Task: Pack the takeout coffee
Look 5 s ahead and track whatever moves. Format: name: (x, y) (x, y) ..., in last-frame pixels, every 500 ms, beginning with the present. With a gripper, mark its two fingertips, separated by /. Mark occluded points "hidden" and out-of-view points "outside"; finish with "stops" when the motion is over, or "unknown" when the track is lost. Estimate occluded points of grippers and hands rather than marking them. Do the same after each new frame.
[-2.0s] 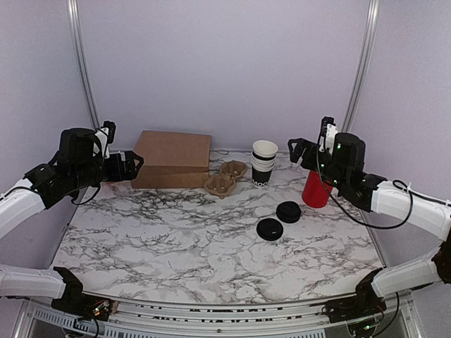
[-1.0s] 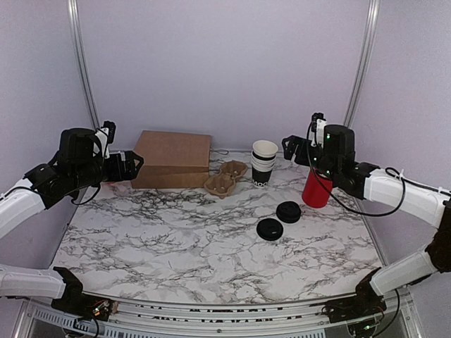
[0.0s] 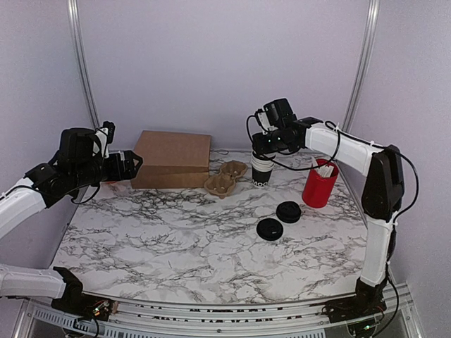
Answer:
black paper coffee cup: (264, 157) (265, 157) (268, 158) (269, 156) (271, 145) (265, 146) (222, 206) (213, 234) stops
robot's right gripper: (254, 148)/(266, 146) (255, 154)/(262, 152) (258, 152)/(258, 152) (259, 150)/(259, 150) (263, 138)/(263, 138) (263, 126)/(263, 126) (210, 201)/(210, 201) (202, 224)/(207, 221) (203, 221)/(211, 216) (224, 196)/(243, 187) (265, 203)/(282, 197)

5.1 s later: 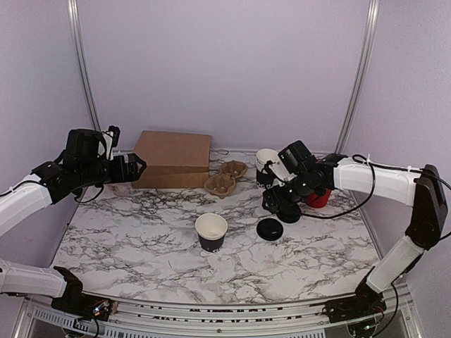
black plastic cup lid: (270, 229) (270, 229) (270, 229) (270, 227) (265, 221) (235, 222) (209, 222) stops
robot's left gripper: (120, 168)/(145, 165) (120, 168)/(145, 165) (121, 170)/(146, 167) (125, 173)/(148, 170) (135, 175)/(155, 171) (141, 179)/(162, 175) (143, 182)/(164, 179) (144, 184)/(165, 180) stops
robot's right gripper: (264, 206)/(284, 198) (264, 221)/(282, 212) (262, 230)/(280, 221) (262, 230)/(277, 223) (260, 214)/(275, 207) (211, 193)/(228, 182) (202, 225)/(217, 212) (204, 227)/(220, 213) (202, 227)/(219, 214) (203, 225)/(219, 211) (205, 226)/(222, 212)

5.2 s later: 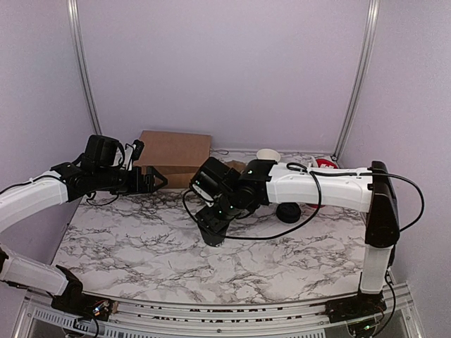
robot's left gripper: (146, 185)/(167, 182) (146, 185)/(167, 182) (146, 185)/(167, 182) (146, 185)/(167, 182) (146, 185)/(167, 183) (147, 186)/(167, 183) (147, 187)/(168, 184) (148, 187)/(168, 184) (155, 191)/(176, 191) (161, 209)/(182, 207) (169, 213)/(188, 209)
robot's right gripper: (204, 225)/(222, 212) (204, 223)/(223, 209) (205, 222)/(223, 209) (205, 222)/(224, 208) (205, 222)/(225, 207) (204, 222)/(225, 207) (204, 221)/(225, 206) (204, 221)/(226, 206) (207, 211)/(230, 197) (231, 202)/(252, 196) (225, 199)/(245, 196)

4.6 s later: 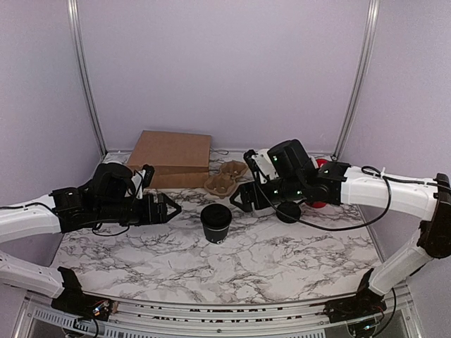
black paper coffee cup: (216, 225) (216, 225) (216, 225) (216, 225) (216, 225) (223, 228) (238, 241) (243, 249) (232, 249) (223, 246) (220, 235)
black plastic cup lid: (216, 215) (216, 215) (216, 215) (216, 215) (216, 215) (224, 220) (261, 241) (296, 263) (311, 273) stops
robot's left gripper: (159, 213)/(180, 209) (170, 215)/(189, 211) (173, 214)/(192, 210) (172, 211)/(191, 203) (191, 210)/(206, 202) (191, 224)/(205, 214) (190, 237)/(206, 229) (198, 230)/(213, 223) (191, 235)/(205, 229) (187, 252)/(201, 247) (185, 253)/(198, 248)
robot's right gripper: (231, 199)/(252, 195) (225, 200)/(245, 196) (232, 204)/(250, 203) (216, 205)/(237, 200) (209, 210)/(233, 200) (201, 207)/(227, 199) (219, 218)/(244, 208) (260, 224)/(282, 220) (239, 252)/(256, 250) (215, 261)/(233, 259) (219, 243)/(221, 243)

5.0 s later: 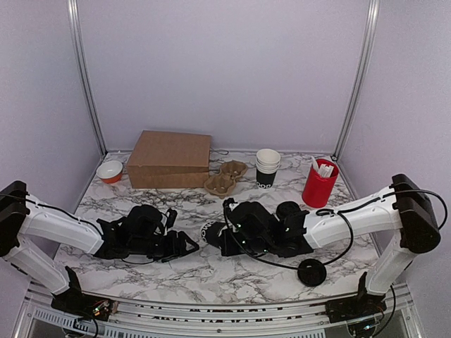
black paper coffee cup: (220, 234) (230, 221) (258, 243) (247, 248) stops
black plastic cup lid: (311, 273) (311, 273) (311, 273) (311, 273) (311, 273) (311, 273) (312, 273) (315, 276) (316, 279) (312, 278) (305, 257)
robot's left gripper: (185, 252)/(198, 248) (180, 228)/(194, 222) (181, 225)/(194, 220) (181, 225)/(194, 220) (180, 223)/(193, 219) (180, 221)/(194, 217) (182, 219)/(196, 214) (183, 218)/(198, 214) (183, 218)/(198, 214) (183, 218)/(198, 214) (182, 215)/(196, 210)
robot's right gripper: (218, 241)/(219, 241) (225, 226)/(225, 225) (254, 250)/(254, 250) (243, 257)/(247, 252) (242, 239)/(254, 228) (294, 253)/(307, 249) (287, 268)/(299, 265) (290, 268)/(300, 266) (295, 275)/(306, 273) (299, 283)/(307, 281) (295, 261)/(295, 261)

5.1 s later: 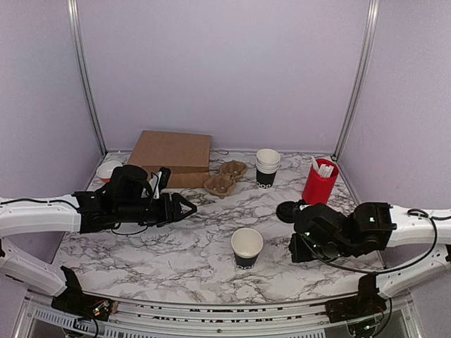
black plastic cup lid: (303, 249) (267, 198) (223, 151) (214, 152) (213, 153) (218, 158) (226, 176) (236, 203) (244, 222) (249, 234) (249, 236)
robot's left gripper: (182, 214)/(196, 209) (191, 206)/(202, 199) (203, 182)/(204, 169) (201, 158)/(189, 143) (213, 164)/(200, 150) (205, 154)/(198, 148) (209, 156)/(206, 152) (221, 188)/(221, 185) (235, 223)/(236, 220) (237, 230)/(238, 227) (237, 233)/(239, 229)
robot's right gripper: (291, 247)/(291, 247) (259, 194)/(259, 194) (225, 147)/(225, 147) (224, 147)/(223, 147) (222, 147)/(222, 147) (242, 145)/(237, 146) (243, 152)/(241, 153) (249, 188)/(249, 190) (259, 224)/(261, 226) (261, 230)/(264, 232) (262, 232)/(266, 234)

